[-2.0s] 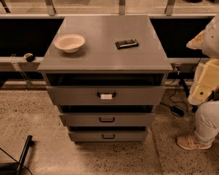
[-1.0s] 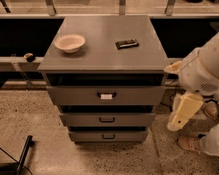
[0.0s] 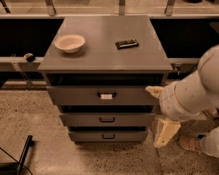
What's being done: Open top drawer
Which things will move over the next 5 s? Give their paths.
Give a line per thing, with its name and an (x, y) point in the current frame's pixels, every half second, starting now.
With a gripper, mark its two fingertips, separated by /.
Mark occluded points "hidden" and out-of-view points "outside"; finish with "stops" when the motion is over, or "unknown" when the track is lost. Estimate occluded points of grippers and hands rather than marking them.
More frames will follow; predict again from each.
gray drawer with white-taped handle: (106, 92) (106, 92) (106, 92) (106, 92) (106, 92) (106, 92) (106, 92) (106, 92) (106, 93) (106, 96) (106, 98)
robot gripper with yellow fingers: (146, 89)/(157, 146) (138, 91)/(148, 144) (136, 89)/(145, 139) (136, 89)/(143, 134) (138, 86)/(142, 126) (138, 81)/(141, 116) (136, 79)/(138, 109) (133, 83)/(133, 105) (131, 85)/(131, 105) (128, 92)/(129, 113) (126, 98)/(128, 120)

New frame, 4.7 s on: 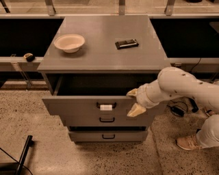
gray drawer with white-taped handle: (106, 97) (106, 99) (106, 102) (106, 104) (106, 104) (106, 104) (106, 104) (106, 104) (106, 104) (106, 104) (106, 106)
robot gripper with yellow fingers: (127, 95)/(128, 116) (126, 100)/(129, 122) (126, 106)/(129, 129) (128, 110)/(132, 137) (133, 104)/(139, 140) (136, 93)/(144, 132) (136, 89)/(141, 116) (133, 91)/(135, 107) (128, 99)/(128, 102) (125, 107)/(126, 110) (125, 112)/(125, 115)

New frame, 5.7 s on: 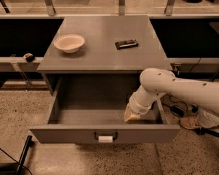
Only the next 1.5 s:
gray drawer with white-taped handle: (105, 110) (105, 112) (105, 115) (105, 116)
robot gripper with yellow fingers: (125, 118)/(125, 121) (129, 119)/(130, 122) (134, 120)/(135, 124) (137, 121)/(138, 124)

